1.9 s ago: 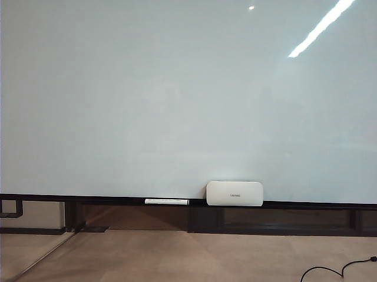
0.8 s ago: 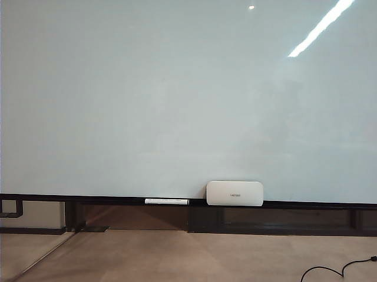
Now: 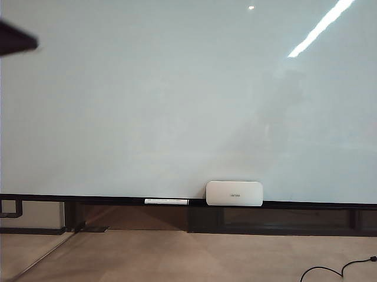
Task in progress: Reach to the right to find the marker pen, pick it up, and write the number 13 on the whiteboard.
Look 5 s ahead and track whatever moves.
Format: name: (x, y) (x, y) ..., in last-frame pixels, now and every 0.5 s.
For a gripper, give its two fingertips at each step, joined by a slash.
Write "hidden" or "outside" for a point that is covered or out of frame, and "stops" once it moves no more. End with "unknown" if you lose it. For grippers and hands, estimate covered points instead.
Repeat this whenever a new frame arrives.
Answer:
robot's left gripper: (35, 38)/(35, 37) outside outside outside outside (160, 20)/(161, 19) (162, 27)/(162, 27) (165, 44)/(165, 44) (171, 76)/(172, 76) (170, 78)/(171, 78) (170, 96)/(170, 96)

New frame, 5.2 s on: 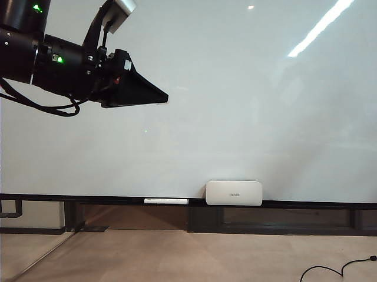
robot's left gripper: (170, 98)/(170, 98) (171, 105)/(172, 105) stops

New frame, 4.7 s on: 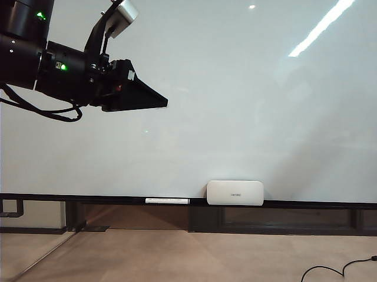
robot's left gripper: (170, 103)/(171, 103) (170, 103)/(170, 103) (150, 99)/(151, 98) (109, 43)/(110, 42) outside outside outside outside outside outside outside
robot's right gripper: outside outside outside outside outside (284, 3)/(288, 6) outside outside outside outside outside

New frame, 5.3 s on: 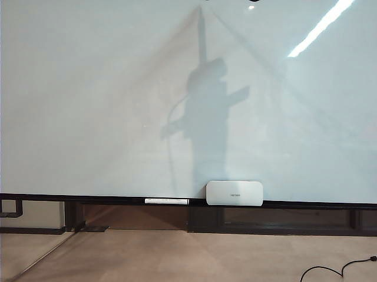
white marker pen: hidden hidden hidden (211, 2) (214, 15) (213, 35) (214, 38) (209, 23) (197, 1) hidden hidden
robot's right gripper: outside outside outside (220, 2)/(225, 3) (220, 19)/(224, 19) (220, 38)/(224, 38) (219, 48)/(224, 48) (208, 18)/(213, 19) outside outside outside

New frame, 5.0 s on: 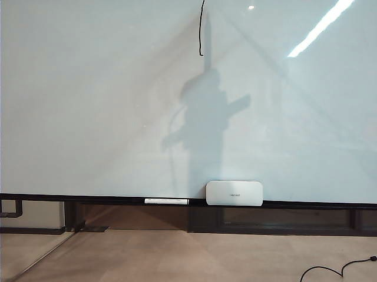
white marker pen: hidden hidden (222, 0) (227, 0) hidden (243, 19) (242, 44) (245, 66) (236, 63) (231, 47) (230, 31)
robot's right gripper: outside outside outside outside outside (251, 18)/(256, 17) (248, 54)/(253, 54) (252, 78)/(257, 77) (239, 74)/(244, 74) (233, 56)/(238, 56) (232, 41)/(237, 41)

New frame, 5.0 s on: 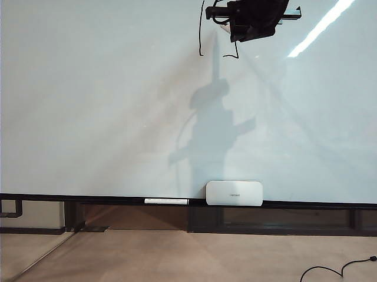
white marker pen: (230, 31) (228, 28) (227, 32) (230, 36) (233, 38) (237, 38) (243, 30) (248, 4) hidden hidden hidden
robot's right gripper: (232, 41)/(237, 41) (230, 39)/(235, 39) (229, 43)/(234, 43) (233, 45)/(238, 45) (235, 48)/(240, 48) (243, 50)/(248, 50) (248, 46)/(253, 46) (254, 4)/(259, 4) outside outside outside

